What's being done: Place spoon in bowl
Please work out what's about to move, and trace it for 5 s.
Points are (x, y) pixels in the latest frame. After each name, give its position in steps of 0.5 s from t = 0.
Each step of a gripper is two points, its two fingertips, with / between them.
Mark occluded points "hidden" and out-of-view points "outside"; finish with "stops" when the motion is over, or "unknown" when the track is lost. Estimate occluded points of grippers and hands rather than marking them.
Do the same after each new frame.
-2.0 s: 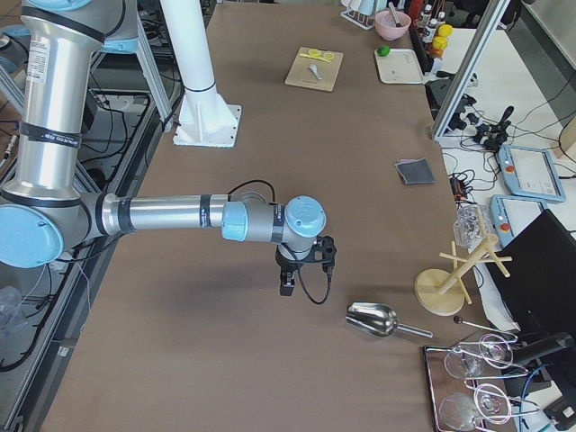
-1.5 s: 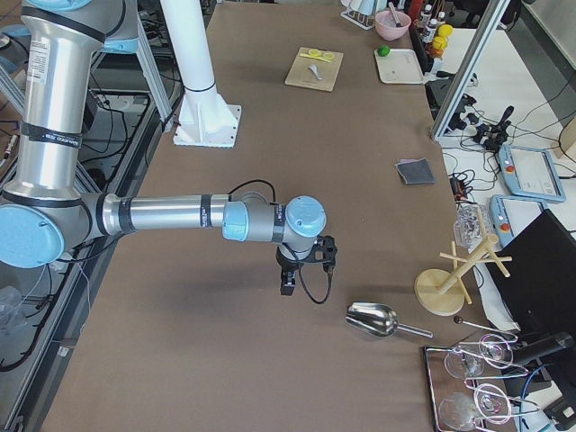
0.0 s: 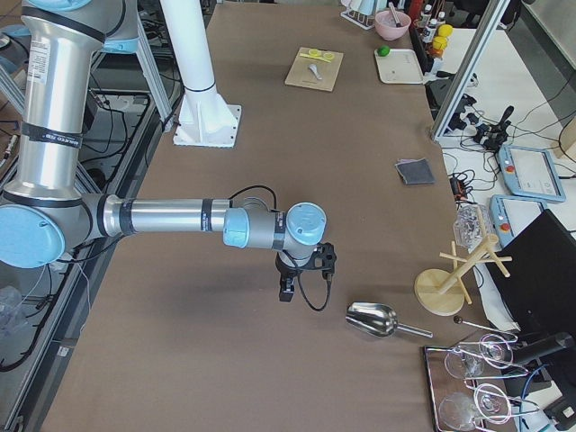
robot's right gripper: (284, 265)/(283, 294) (288, 257)/(288, 287) (292, 254)/(293, 283) (304, 245)/(305, 273) (312, 234)/(313, 262) (322, 213)/(321, 238) (317, 215)/(315, 238) (305, 220)/(304, 242) (302, 226)/(302, 247) (300, 227)/(300, 231) (299, 211)/(299, 212)

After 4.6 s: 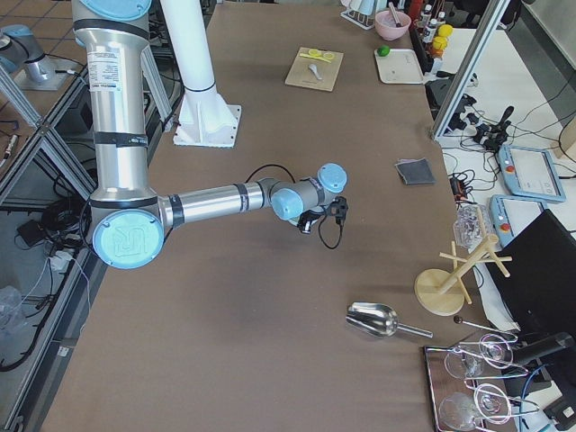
mint green bowl: (304, 210) hidden hidden hidden hidden hidden hidden hidden (301, 121) stops
robot's left gripper: outside outside outside outside (311, 14)/(310, 20) (313, 30)/(312, 35) (313, 37)/(311, 42) (310, 47)/(307, 53) (306, 55)/(301, 62) (313, 52)/(304, 59) (318, 49)/(305, 58)
robot's right gripper: (299, 225)/(299, 226) (301, 202)/(301, 203) (306, 165)/(306, 166) (301, 143)/(301, 144) (296, 135)/(296, 136) (292, 130)/(292, 130) (296, 128)/(296, 128) (298, 125)/(296, 131) (308, 118)/(302, 135) (313, 128)/(306, 145) (316, 135)/(309, 152)

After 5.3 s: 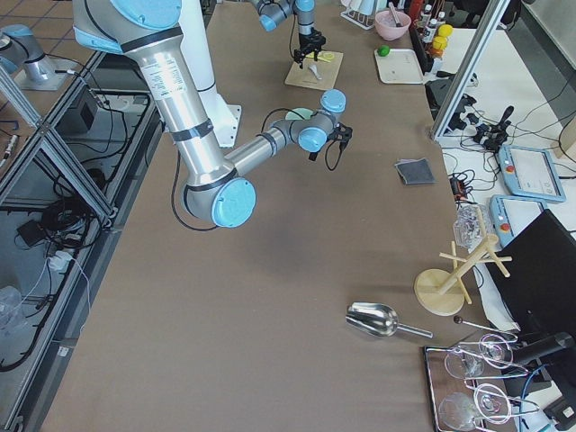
robot's right gripper: (319, 141)/(312, 158) (332, 154)/(329, 172) (324, 181)/(329, 200) (321, 191)/(326, 211) (321, 194)/(326, 214) stops

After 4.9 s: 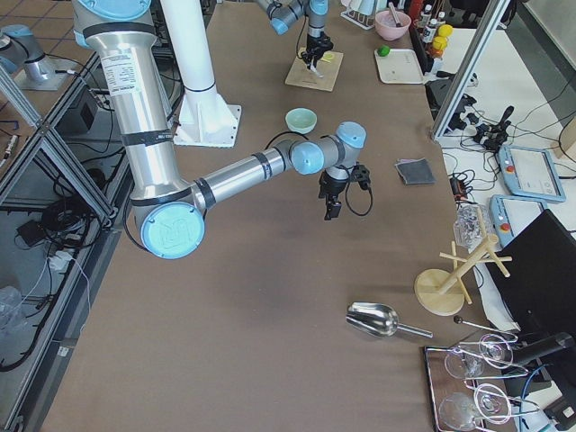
white spoon: (314, 70) (311, 75) (309, 81) (307, 87) (307, 97) (307, 106) (306, 114) (306, 121) stops
robot's left gripper: (314, 66)/(309, 68) (315, 62)/(310, 64) (310, 72)/(307, 74) (303, 87)/(301, 88) (303, 98)/(301, 99) (305, 104)/(303, 106) (304, 108)/(303, 110) (304, 105)/(299, 110) (308, 94)/(304, 98) (336, 62)/(330, 67) (340, 21)/(334, 28)
robot's right gripper: (321, 198)/(327, 218) (323, 201)/(328, 222) (316, 218)/(321, 241) (307, 225)/(311, 248) (306, 227)/(309, 251) (305, 228)/(308, 252) (305, 228)/(308, 252) (305, 228)/(308, 252) (303, 230)/(306, 254) (302, 230)/(304, 255) (294, 239)/(297, 266)

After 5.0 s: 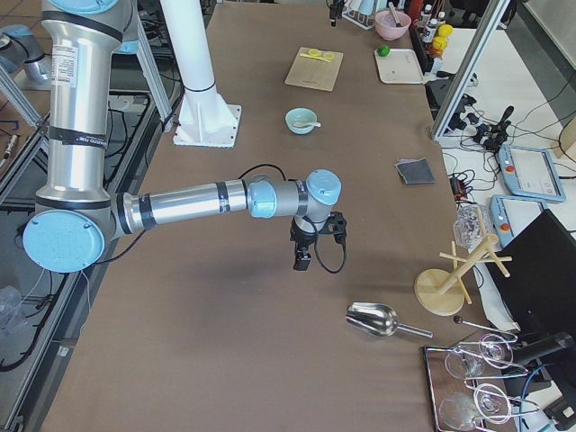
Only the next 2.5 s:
robot's left gripper: (338, 17)/(333, 24) outside outside outside outside outside
robot's right gripper: (293, 241)/(296, 267) (278, 262)/(280, 290) (269, 284)/(269, 314) (268, 290)/(266, 320) (268, 296)/(266, 326) (284, 274)/(282, 306)

